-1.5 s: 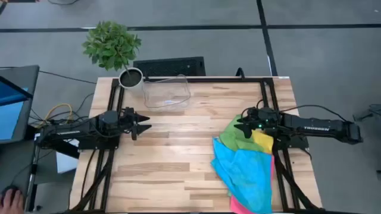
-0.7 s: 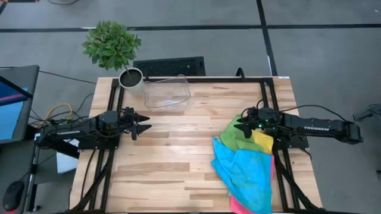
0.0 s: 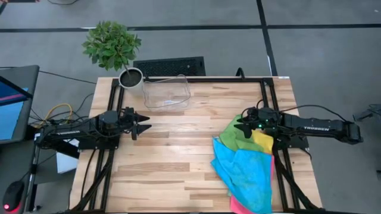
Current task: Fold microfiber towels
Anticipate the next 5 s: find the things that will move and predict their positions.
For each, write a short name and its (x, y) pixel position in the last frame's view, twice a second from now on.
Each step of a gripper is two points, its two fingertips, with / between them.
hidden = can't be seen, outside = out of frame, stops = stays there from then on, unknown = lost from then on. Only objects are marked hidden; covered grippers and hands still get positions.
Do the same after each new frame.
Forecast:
robot's left gripper: (150, 119)/(152, 126) (149, 116)/(152, 121) (148, 113)/(151, 116) (150, 117)/(146, 121) (175, 138)/(174, 149) (195, 151)/(193, 163) (199, 145)/(198, 157) stops
robot's right gripper: (234, 126)/(237, 121) (235, 120)/(239, 116) (235, 118)/(239, 117) (235, 116)/(232, 111) (237, 130)/(236, 123) (245, 157)/(248, 150) (267, 159)/(275, 154) (267, 157)/(276, 152) stops

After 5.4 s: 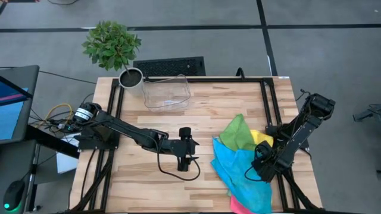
robot's left gripper: (199, 145)/(198, 157) (199, 145)/(198, 157) (201, 147)/(200, 159) (203, 144)/(202, 156) (203, 144)/(202, 156) (203, 145)/(202, 157) (207, 144)/(205, 155) (215, 137)/(211, 146) (215, 133)/(211, 142) (214, 136)/(212, 140) (212, 140)/(212, 140)
robot's right gripper: (265, 159)/(271, 155) (268, 157)/(269, 156) (268, 158)/(269, 157) (266, 157)/(272, 155) (265, 158)/(269, 156) (269, 155)/(269, 155) (264, 157)/(264, 157) (265, 158)/(265, 158) (265, 158)/(266, 158) stops

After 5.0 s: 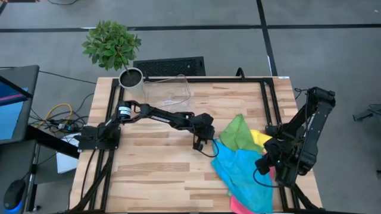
blue microfiber towel: (243, 173) (232, 170) (205, 164) (194, 158) (185, 153) (185, 152) (186, 155) (185, 159) stops
robot's left gripper: (212, 140)/(212, 140) (200, 141)/(200, 141) (169, 148)/(169, 148) (144, 146)/(144, 146) (145, 137)/(145, 137) (146, 133)/(146, 133) (150, 144)/(150, 144) (147, 152)/(147, 152) (149, 157)/(149, 157) (149, 162)/(149, 162) (150, 164)/(150, 164)
robot's right gripper: (263, 156)/(263, 156) (249, 148)/(249, 148) (230, 150)/(230, 150) (224, 145)/(224, 145) (217, 133)/(217, 132) (218, 128)/(218, 128) (218, 140)/(218, 139) (220, 149)/(221, 149) (221, 158)/(222, 158) (222, 161)/(222, 161) (223, 164)/(223, 163)

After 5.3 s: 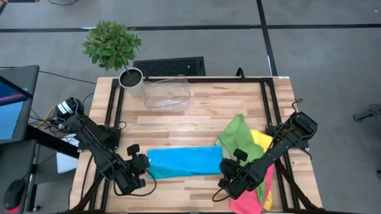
blue microfiber towel: (185, 162) (185, 162) (185, 162) (185, 162) (185, 162) (184, 162) (180, 162) (177, 161) (174, 161) stops
robot's left gripper: (149, 164)/(150, 165) (154, 160)/(155, 166) (162, 158)/(162, 165) stops
robot's right gripper: (223, 166)/(224, 164) (219, 162)/(221, 159) (219, 151)/(220, 147) (219, 150)/(221, 143) (220, 148)/(221, 146) (213, 149)/(213, 148) (197, 149)/(197, 148) (188, 147)/(188, 146) (182, 146)/(183, 145) (178, 149)/(178, 149) (176, 149)/(177, 147)

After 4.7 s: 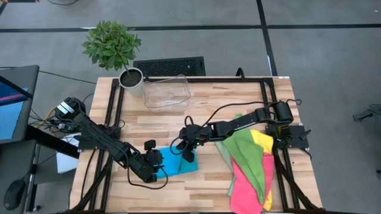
blue microfiber towel: (173, 161) (173, 161) (173, 161) (173, 162) (173, 163) (173, 163) (173, 163) (173, 163) (173, 163) (178, 162) (180, 161)
robot's left gripper: (164, 159)/(164, 165) (164, 159)/(165, 166) (164, 160)/(164, 166) (156, 152)/(157, 158) (148, 147)/(151, 152) (145, 149)/(149, 157) (146, 151)/(149, 157) (149, 152)/(151, 156) (156, 156)/(156, 156) (167, 152)/(167, 152) (173, 147)/(173, 147)
robot's right gripper: (177, 149)/(177, 148) (176, 149)/(176, 145) (171, 155)/(172, 149) (174, 159)/(174, 155) (173, 164)/(173, 160) (175, 164)/(175, 161) (175, 164)/(176, 161) (176, 165)/(176, 161) (179, 166)/(180, 162) (182, 165)/(182, 162) (183, 167)/(183, 164)

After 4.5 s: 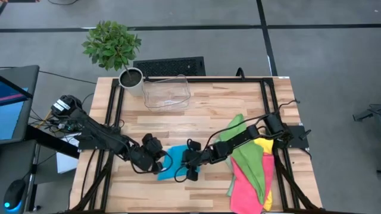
blue microfiber towel: (178, 162) (180, 161) (183, 160) (185, 159) (188, 159) (189, 159) (188, 158) (188, 158) (189, 159) stops
robot's left gripper: (167, 152)/(167, 152) (173, 147)/(173, 147) (181, 146)/(181, 146) (188, 148)/(188, 148) (191, 149)/(191, 150) (193, 150)/(193, 152) (190, 152)/(192, 158) (182, 155)/(183, 160) stops
robot's right gripper: (182, 165)/(182, 162) (183, 167)/(183, 164) (192, 167)/(193, 163) (195, 166)/(196, 163) (196, 166)/(197, 162) (198, 161)/(200, 157) (193, 150)/(194, 147) (198, 149)/(200, 146) (189, 161)/(190, 157) (193, 171)/(194, 167) (199, 160)/(201, 156)

